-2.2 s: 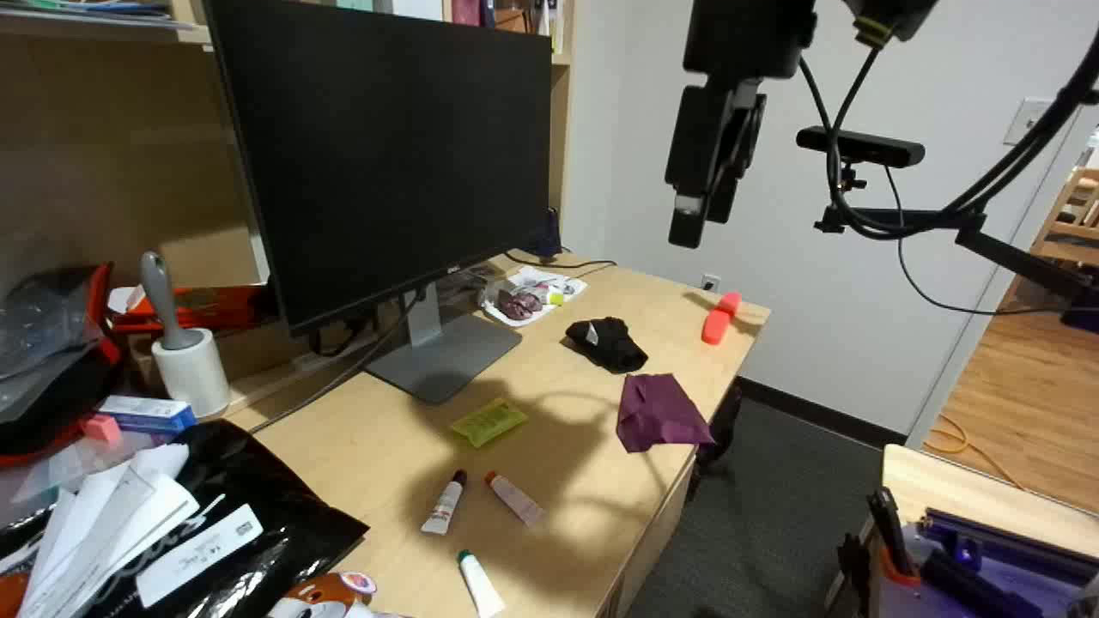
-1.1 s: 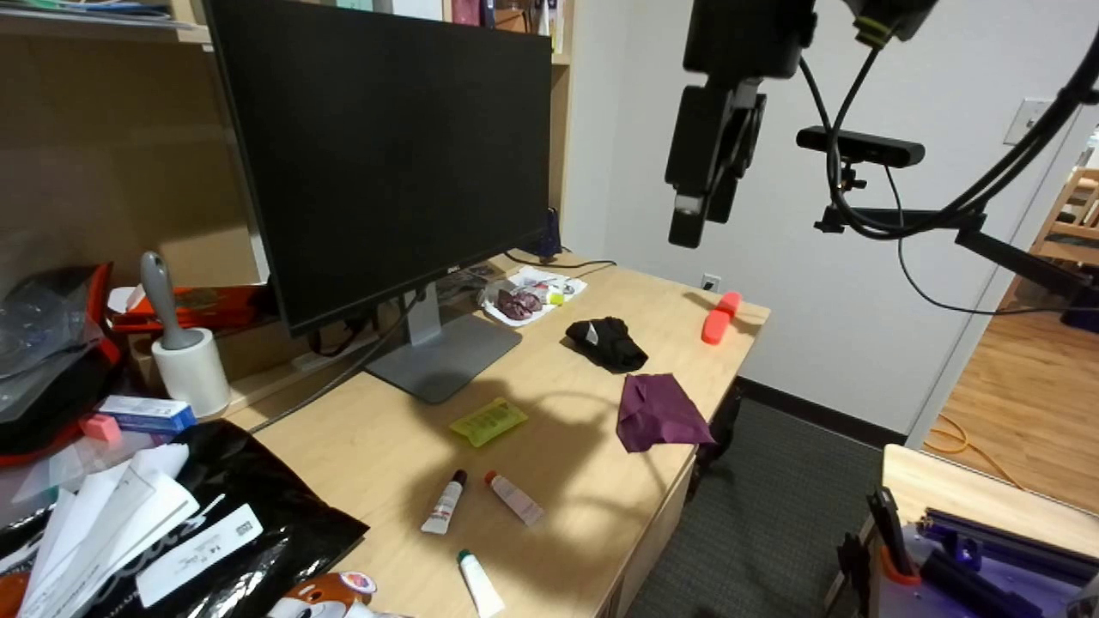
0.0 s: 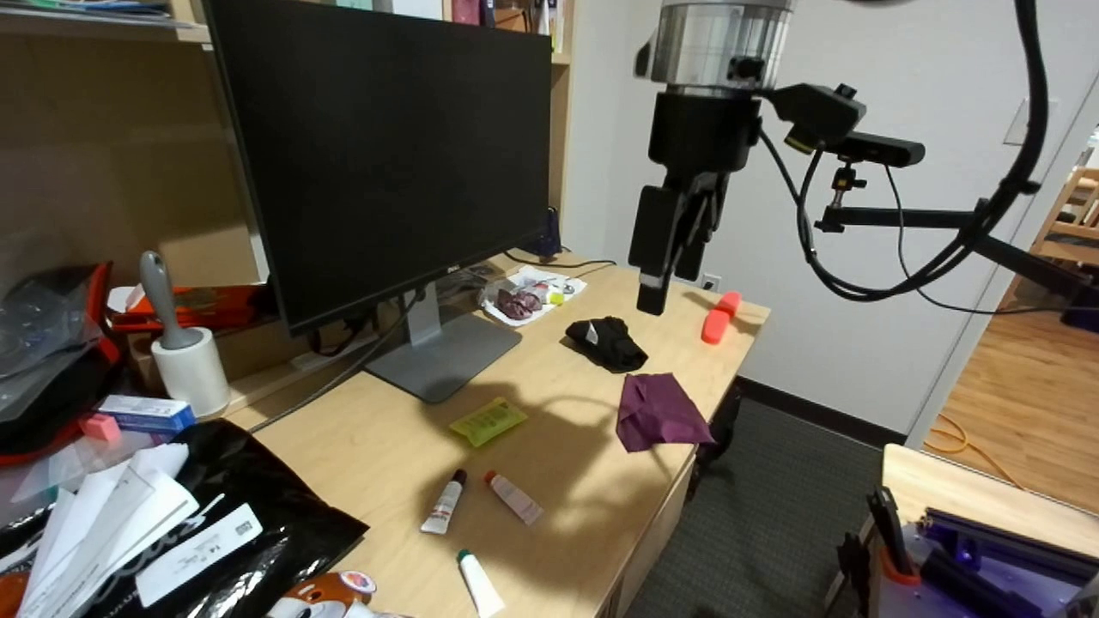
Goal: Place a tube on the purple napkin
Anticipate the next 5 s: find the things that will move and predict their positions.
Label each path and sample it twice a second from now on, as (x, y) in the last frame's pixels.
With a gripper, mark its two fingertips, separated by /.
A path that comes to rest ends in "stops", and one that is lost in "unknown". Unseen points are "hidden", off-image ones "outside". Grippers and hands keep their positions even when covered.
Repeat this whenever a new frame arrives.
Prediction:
pink tube with red cap: (515, 498) (515, 498) (515, 498) (515, 498) (515, 498) (515, 498) (515, 498) (507, 500) (537, 427) (589, 345) (620, 318)
gripper: (686, 279)/(651, 310) (683, 288)/(648, 321) (616, 403)/(575, 456) (566, 459)/(520, 509) (552, 461)/(504, 509) (528, 463)/(478, 508) (505, 477)/(462, 511) (487, 480)/(469, 493) (514, 417)/(503, 424) (569, 321)/(558, 324) (610, 303)/(599, 306)

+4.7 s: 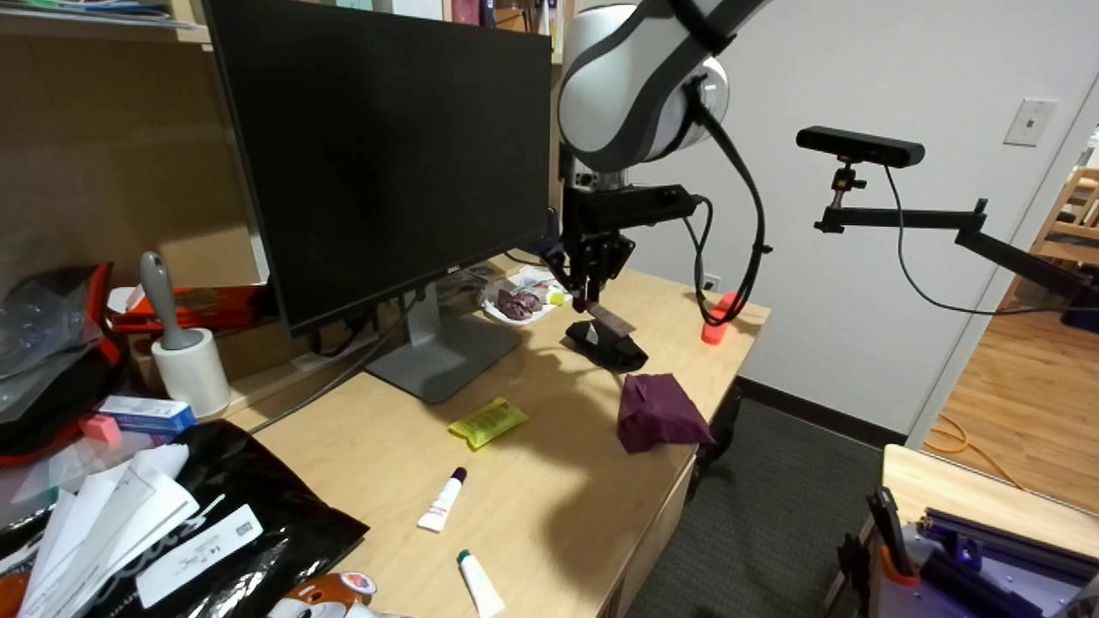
pink tube with red cap: (608, 318) (626, 318) (644, 318) (660, 344) (670, 369) (681, 380) (678, 390) stops
gripper: (590, 307)/(579, 310) (609, 304)/(598, 307) (629, 305)/(618, 307) (648, 330)/(637, 332) (656, 355)/(646, 356) (673, 364)/(663, 364) (675, 373)/(664, 373) (675, 371)/(653, 368) (671, 349)/(624, 342) (655, 310)/(597, 312) (660, 311)/(608, 324)

